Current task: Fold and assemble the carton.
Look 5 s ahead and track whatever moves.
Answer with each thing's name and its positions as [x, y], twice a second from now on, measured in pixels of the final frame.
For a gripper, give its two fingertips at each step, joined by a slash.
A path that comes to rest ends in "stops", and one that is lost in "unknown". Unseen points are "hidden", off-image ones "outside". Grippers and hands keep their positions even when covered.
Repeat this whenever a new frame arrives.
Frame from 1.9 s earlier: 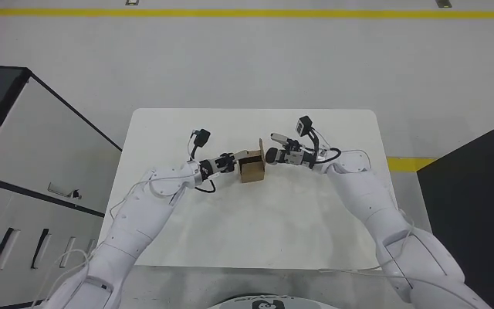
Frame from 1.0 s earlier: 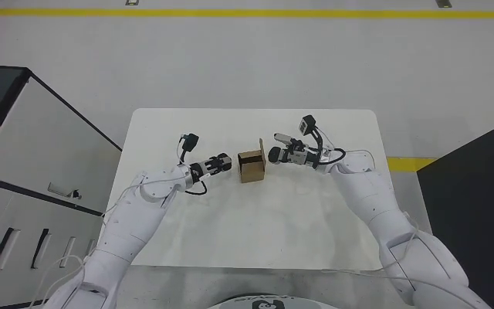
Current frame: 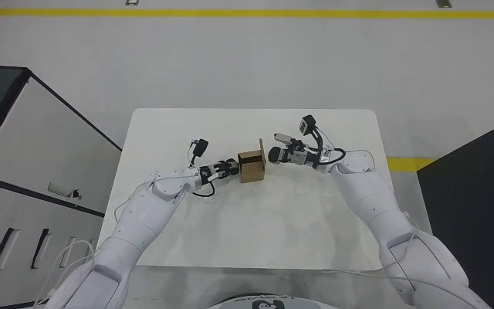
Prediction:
robot's right gripper: [274, 135]/[269, 156] [256, 143]/[271, 151] [252, 149]/[271, 147] [257, 151]/[278, 148] [268, 144]/[287, 147] [262, 150]/[273, 149] [256, 155]/[267, 152] [254, 157]/[261, 154] [253, 159]/[259, 155] [254, 159]/[260, 154] [258, 157]/[260, 155]

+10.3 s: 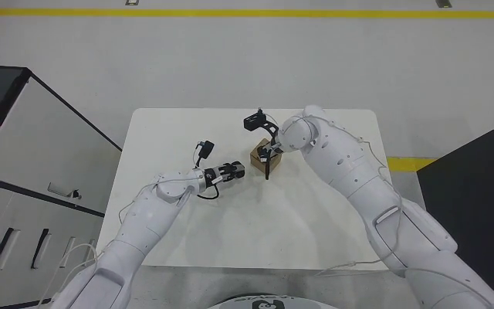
robot's left gripper: [245, 168]/[245, 168] [245, 167]/[245, 167] [245, 167]/[245, 167] [244, 167]/[245, 167] [244, 167]/[244, 167] [244, 167]/[245, 167] [245, 166]/[246, 165] [238, 169]/[252, 158] [238, 164]/[258, 166] [236, 157]/[260, 168] [237, 152]/[263, 172]
robot's right gripper: [260, 158]/[260, 158] [259, 157]/[259, 157] [258, 158]/[258, 158] [257, 159]/[257, 159] [257, 159]/[258, 159] [257, 159]/[257, 159] [247, 156]/[269, 145] [256, 141]/[282, 138] [261, 135]/[284, 139] [270, 125]/[286, 138] [278, 118]/[288, 138]

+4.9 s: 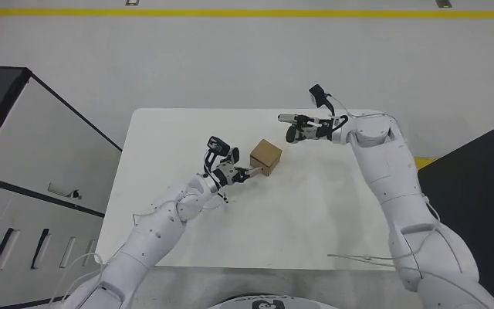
robot's left gripper: [236, 151]/[263, 170] [242, 153]/[269, 177] stops
robot's right gripper: [277, 117]/[288, 137] [277, 117]/[287, 139] [267, 123]/[279, 145] [264, 125]/[277, 148] [262, 121]/[274, 142] [260, 123]/[272, 143] [256, 141]/[260, 143] [255, 152]/[255, 152] [254, 157]/[254, 157] stops

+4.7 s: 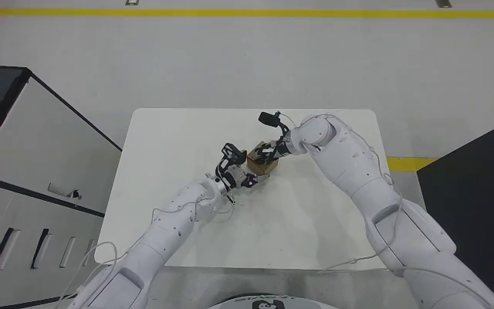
brown cardboard carton: [263, 158] [263, 158] [263, 158] [263, 158] [262, 156] [261, 155] [261, 155] [254, 156] [248, 158] [245, 155] [242, 150]
robot's left gripper: [244, 152]/[270, 177] [245, 152]/[271, 178] [247, 152]/[273, 177] [247, 151]/[272, 174] [251, 152]/[267, 167] [249, 150]/[265, 164] [250, 149]/[265, 165] [243, 148]/[258, 165] [236, 151]/[248, 173] [227, 140]/[238, 169] [229, 139]/[240, 171]
robot's right gripper: [253, 159]/[254, 159] [253, 159]/[253, 159] [253, 159]/[253, 159] [253, 158]/[253, 158] [253, 157]/[253, 157] [253, 136]/[267, 144] [276, 124]/[283, 140] [306, 111]/[299, 134] [326, 110]/[310, 135] stops

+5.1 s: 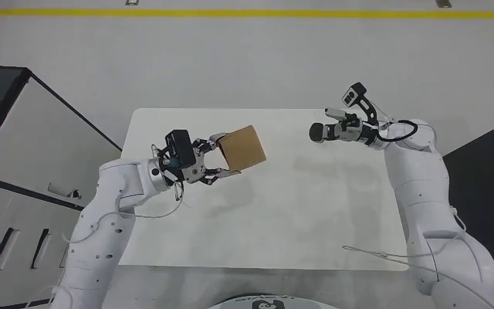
brown cardboard carton: [241, 149] [242, 155] [243, 155] [230, 133] [227, 125] [250, 108] [260, 110] [262, 104] [259, 115] stops
robot's left gripper: [229, 135]/[240, 170] [230, 136]/[240, 183] [229, 136]/[240, 183] [211, 112]/[226, 165] [208, 103]/[223, 157] [240, 83]/[252, 141] [243, 88]/[255, 140] [243, 84]/[259, 139] [242, 96]/[254, 150] [242, 105]/[244, 137] [243, 107]/[237, 130]

